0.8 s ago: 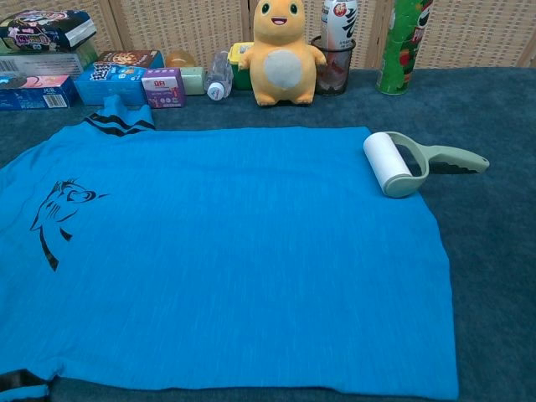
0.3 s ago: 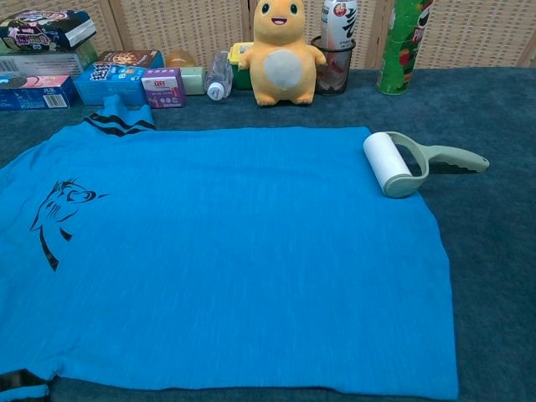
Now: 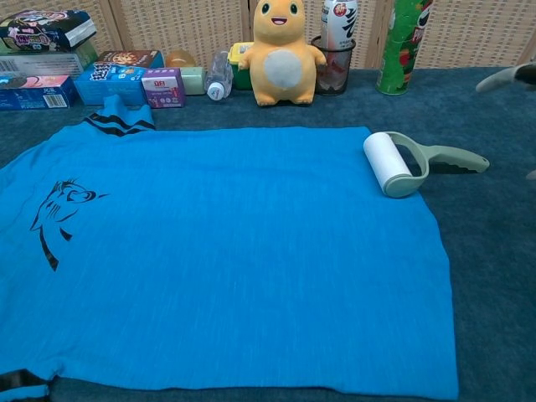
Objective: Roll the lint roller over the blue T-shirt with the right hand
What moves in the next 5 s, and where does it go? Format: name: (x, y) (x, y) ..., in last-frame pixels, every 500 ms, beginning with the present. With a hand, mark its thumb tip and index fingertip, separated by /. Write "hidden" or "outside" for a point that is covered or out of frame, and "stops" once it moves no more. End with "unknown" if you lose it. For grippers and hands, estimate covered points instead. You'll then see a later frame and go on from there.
green lint roller: (415, 162) (415, 162) (419, 163) (421, 156) (407, 137) (363, 127) (317, 159) (319, 169) (361, 167) (372, 168) (330, 178)
right robot hand: (527, 177)/(477, 89) (488, 176)/(446, 111) (458, 176)/(433, 134) (441, 163)/(427, 149) (431, 136)/(418, 144) (389, 120)/(377, 129) (340, 147)/(332, 159) (343, 159)/(336, 164) (390, 154)/(380, 159) (403, 153)/(391, 157) (358, 159)/(347, 162)

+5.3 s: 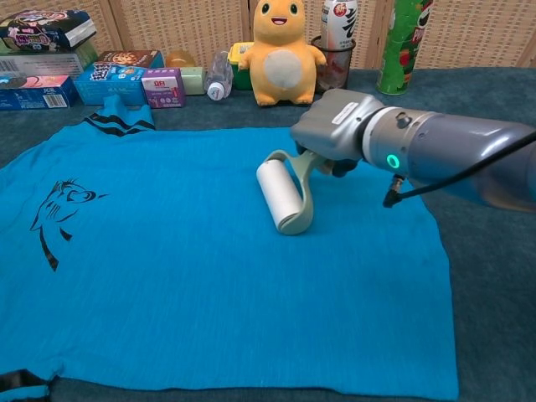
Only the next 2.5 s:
green lint roller: (300, 184) (278, 192) (337, 177) (419, 153) (428, 142) (449, 138)
right robot hand: (326, 163)/(314, 166) (297, 180)/(285, 179) (353, 162)/(340, 163) (433, 138)/(419, 140) (446, 119)/(430, 121) (477, 138)/(455, 123)

